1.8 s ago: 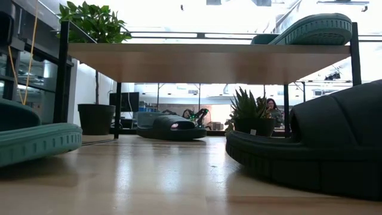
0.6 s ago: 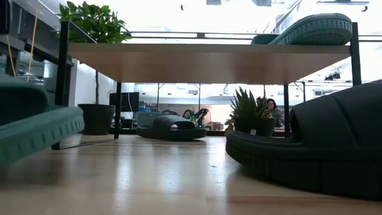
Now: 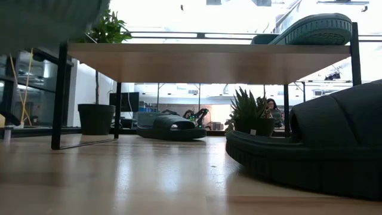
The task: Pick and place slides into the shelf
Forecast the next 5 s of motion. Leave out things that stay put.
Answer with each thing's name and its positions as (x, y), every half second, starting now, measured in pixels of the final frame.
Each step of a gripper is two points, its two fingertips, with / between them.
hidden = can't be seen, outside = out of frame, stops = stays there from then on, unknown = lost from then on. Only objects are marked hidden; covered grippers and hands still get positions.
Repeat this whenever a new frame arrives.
green slide sandal: (45, 21) hidden hidden hidden hidden hidden hidden hidden hidden (187, 7) (203, 12)

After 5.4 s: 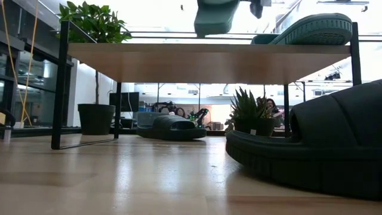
green slide sandal: (215, 16) (221, 29) (228, 26) (231, 27) (235, 28) (237, 28) (240, 26) (242, 26) stops
green slide sandal: (307, 32) (308, 32) (309, 31) (312, 28) (317, 24) (319, 24) stops
right gripper: outside (222, 16)/(226, 8) (219, 19)/(222, 11) (219, 21)/(222, 13) (220, 26)/(222, 19) (223, 28)/(224, 21) (228, 27)/(224, 21) (231, 27)/(226, 21) (234, 26)/(228, 21) (238, 27)/(221, 25) (242, 29)/(211, 31)

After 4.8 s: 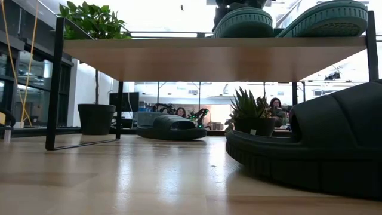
green slide sandal: (244, 26) (244, 26) (244, 26) (243, 25) (242, 23) (244, 19) stops
wooden shelf with black legs: (211, 66) (211, 66) (211, 66) (212, 66) (214, 65) (220, 62) stops
green slide sandal: (321, 22) (321, 22) (321, 22) (321, 22) (324, 20) (333, 15) (336, 13) stops
right gripper: (241, 29)/(213, 30) (244, 29)/(209, 31) (244, 32)/(208, 34) (244, 32)/(207, 34) (243, 29)/(204, 31) (245, 29)/(206, 31) (257, 22)/(219, 23) (281, 20)/(254, 18) outside outside outside

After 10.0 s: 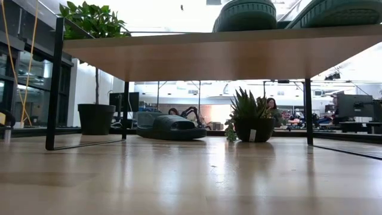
black slide sandal: hidden hidden hidden hidden hidden (207, 5) (182, 12) (171, 15) (170, 17) (170, 19) (173, 19)
right gripper: outside outside outside outside outside outside (180, 0)/(184, 8) (177, 1)/(181, 9) (170, 4)/(174, 12) (166, 6)/(170, 14) (172, 9)/(176, 16)

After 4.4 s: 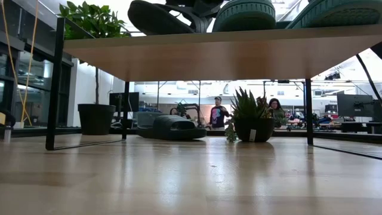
black slide sandal: (169, 19) (173, 19) (176, 19) stops
right gripper: (165, 6)/(169, 14) (171, 8)/(174, 16) (176, 11)/(180, 17) (182, 13)/(189, 19) (189, 14)/(203, 20) (196, 14)/(216, 22) (220, 8)/(241, 12) outside outside outside outside
left gripper: outside outside outside outside outside (117, 7)/(121, 8) (124, 30)/(129, 31) (134, 53)/(143, 54) (138, 69)/(152, 71) (140, 83)/(158, 87) (142, 97)/(165, 103)

